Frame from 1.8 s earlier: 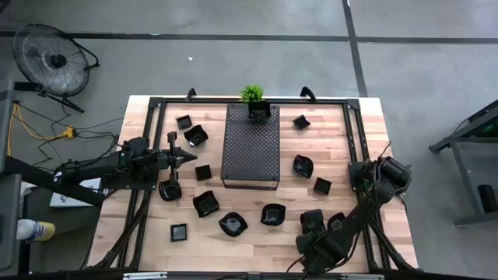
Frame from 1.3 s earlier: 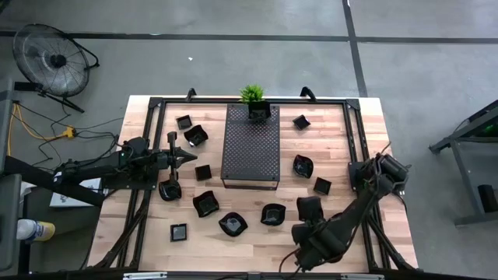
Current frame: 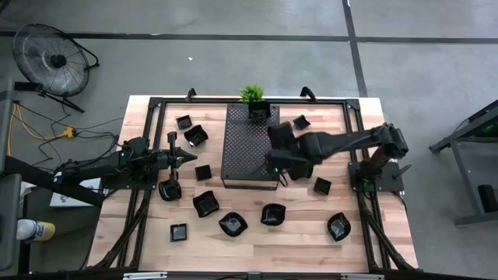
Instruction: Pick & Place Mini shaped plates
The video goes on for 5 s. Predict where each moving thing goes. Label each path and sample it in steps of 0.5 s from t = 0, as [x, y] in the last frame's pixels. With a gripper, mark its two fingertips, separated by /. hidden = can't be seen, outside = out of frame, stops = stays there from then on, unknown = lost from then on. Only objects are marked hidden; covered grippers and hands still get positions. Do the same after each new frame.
small black square dish: [279, 135] hidden hidden hidden hidden [259, 110] stops
robot's right gripper: [283, 146]/[283, 146] [268, 127]/[268, 127] [256, 114]/[256, 114] [251, 110]/[251, 110] [257, 111]/[257, 111] [260, 114]/[260, 114] [259, 116]/[259, 115] [259, 116]/[259, 115] [260, 117]/[260, 116] [262, 116]/[262, 111] [270, 119]/[270, 114]

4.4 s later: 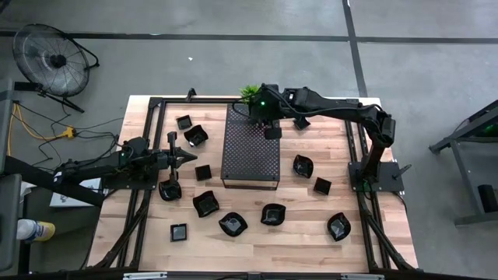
robot's right gripper: [261, 116]/[261, 112] [268, 118]/[268, 114] [283, 122]/[284, 117] [301, 137]/[302, 133] [311, 154]/[313, 151] [314, 166]/[316, 164] [310, 162]/[313, 160] [310, 162]/[313, 160] [308, 168]/[313, 165] [298, 177]/[301, 172] [300, 185]/[302, 179]

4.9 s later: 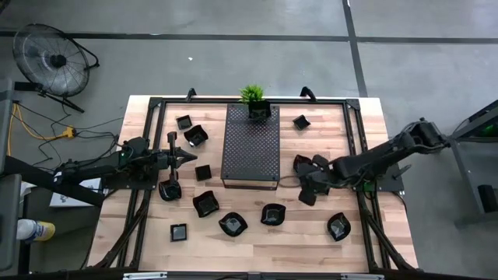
robot's right gripper: [300, 185]/[302, 178] [301, 183]/[303, 177] [301, 181]/[303, 174] [304, 178]/[305, 172] [303, 176]/[304, 170] [303, 176]/[304, 169] [302, 174]/[303, 167] [300, 175]/[301, 168] [301, 174]/[302, 168] stops

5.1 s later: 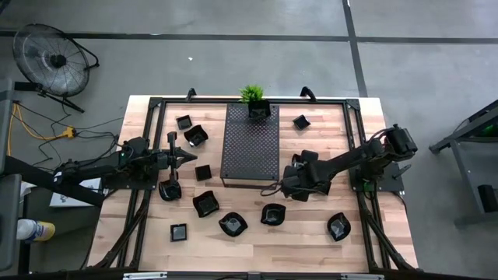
black leaf-shaped dish: [301, 166] [298, 161] [285, 153] [269, 147] [262, 144] [255, 140] [253, 137] [253, 135] stops
robot's right gripper: [300, 172]/[300, 172] [298, 169]/[299, 169] [293, 161]/[293, 161] [268, 154]/[268, 154] [263, 144]/[263, 144] [260, 148]/[260, 148] [259, 146]/[259, 146] [259, 144]/[259, 144] [256, 144]/[256, 144] [256, 144]/[256, 143] [257, 145]/[255, 140]

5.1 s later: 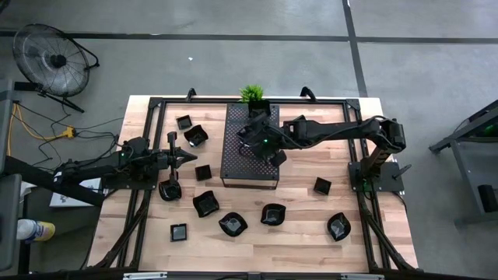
robot's right gripper: [258, 144]/[255, 138] [262, 144]/[260, 138] [280, 149]/[279, 141] [281, 179]/[280, 171] [283, 203]/[281, 195] [288, 215]/[286, 207] [288, 220]/[283, 215] [285, 221]/[281, 216] [283, 223]/[278, 218] [282, 221]/[280, 218] [280, 219]/[280, 219]

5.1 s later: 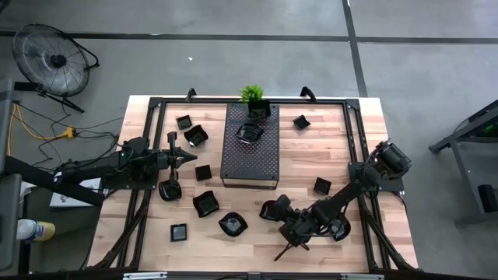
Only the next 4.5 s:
black leaf-shaped dish: [272, 211] [265, 212] [255, 196] [246, 164] [244, 139] [247, 130] stops
robot's right gripper: [280, 219]/[280, 219] [274, 221]/[274, 221] [264, 205]/[264, 205] [254, 176]/[254, 176] [251, 144]/[251, 144] [252, 140]/[252, 140] stops

